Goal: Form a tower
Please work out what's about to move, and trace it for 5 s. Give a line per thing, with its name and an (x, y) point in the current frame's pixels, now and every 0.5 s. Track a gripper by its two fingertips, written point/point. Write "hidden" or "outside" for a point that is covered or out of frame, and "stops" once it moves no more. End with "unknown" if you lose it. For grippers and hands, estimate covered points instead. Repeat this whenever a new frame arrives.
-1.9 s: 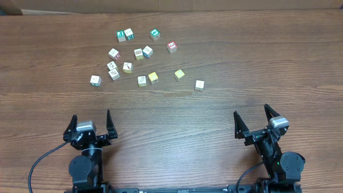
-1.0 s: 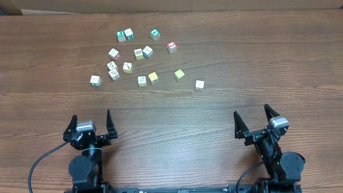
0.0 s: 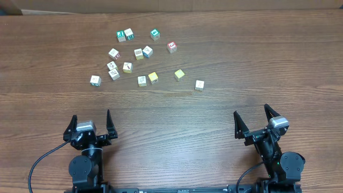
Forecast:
robot's right gripper: (237, 113)/(264, 105) (237, 113)/(264, 105) (237, 113)/(264, 105) (237, 113)/(264, 105) (237, 113)/(264, 105) (237, 113)/(264, 105) (237, 113)/(264, 105) (237, 113)/(264, 105) (237, 113)/(264, 105) (238, 112)/(265, 105) (245, 111)/(272, 105)

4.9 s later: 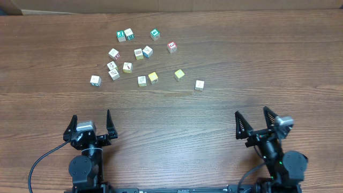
robot's right gripper: (239, 113)/(264, 107) (267, 88)/(299, 83) (274, 20)/(306, 25) (246, 18)/(264, 25) (182, 31)/(200, 29) (160, 39)/(178, 34) (167, 47)/(180, 42) (168, 45)/(180, 41) (168, 45)/(178, 41) (170, 46)/(177, 43) (171, 47)/(176, 45)

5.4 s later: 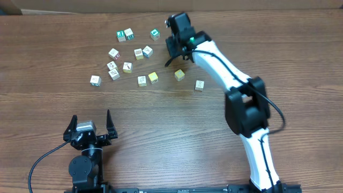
robot's right gripper: (174, 42)/(179, 41) (190, 44)/(196, 43) (180, 79)/(185, 79) (166, 100)/(170, 100) (169, 102)/(174, 102) (167, 105)/(174, 105) (165, 104)/(175, 104) (165, 103)/(176, 102) (167, 92)/(179, 91) (188, 81)/(209, 84) (199, 79)/(221, 84)

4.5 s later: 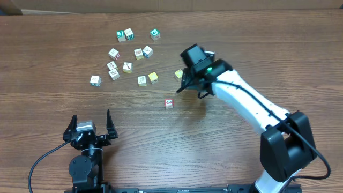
robot's right gripper: (188, 81)/(209, 84) (199, 79)/(221, 84) (196, 82)/(211, 86) (197, 82)/(209, 85) (198, 83)/(206, 85) (199, 83)/(205, 85) (197, 84)/(204, 86) stops

